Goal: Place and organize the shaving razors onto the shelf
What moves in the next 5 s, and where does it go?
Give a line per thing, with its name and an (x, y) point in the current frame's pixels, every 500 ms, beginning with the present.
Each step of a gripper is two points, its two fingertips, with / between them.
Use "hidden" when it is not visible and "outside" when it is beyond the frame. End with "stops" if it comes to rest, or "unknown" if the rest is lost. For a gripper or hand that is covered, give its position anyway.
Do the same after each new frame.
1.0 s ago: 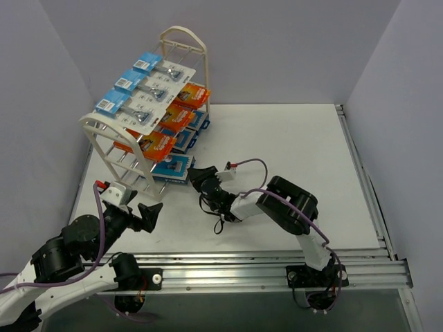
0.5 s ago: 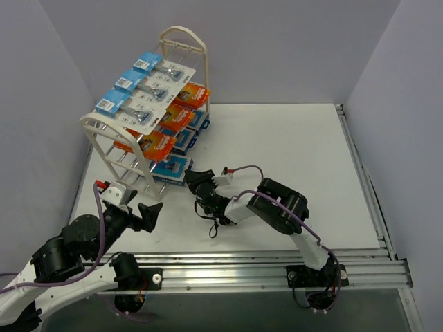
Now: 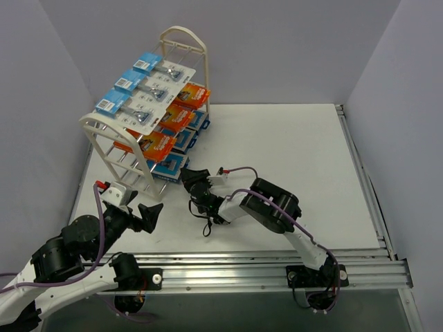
robot's left gripper: (138, 191)/(162, 204) (138, 191)/(162, 204) (138, 191)/(162, 204) (138, 191)/(162, 204) (137, 191)/(162, 204) (136, 190)/(161, 202) (141, 188)/(167, 200) (151, 181)/(177, 189) (128, 177)/(156, 179) stops
robot's right gripper: (182, 169)/(182, 170) (177, 169)/(178, 170) (176, 168)/(177, 170) (175, 163)/(182, 174) (192, 168)/(201, 180) (198, 153)/(214, 161) (230, 148)/(255, 144) (266, 152)/(290, 154) (264, 150)/(287, 151) (262, 151)/(285, 153) (260, 153)/(282, 153)

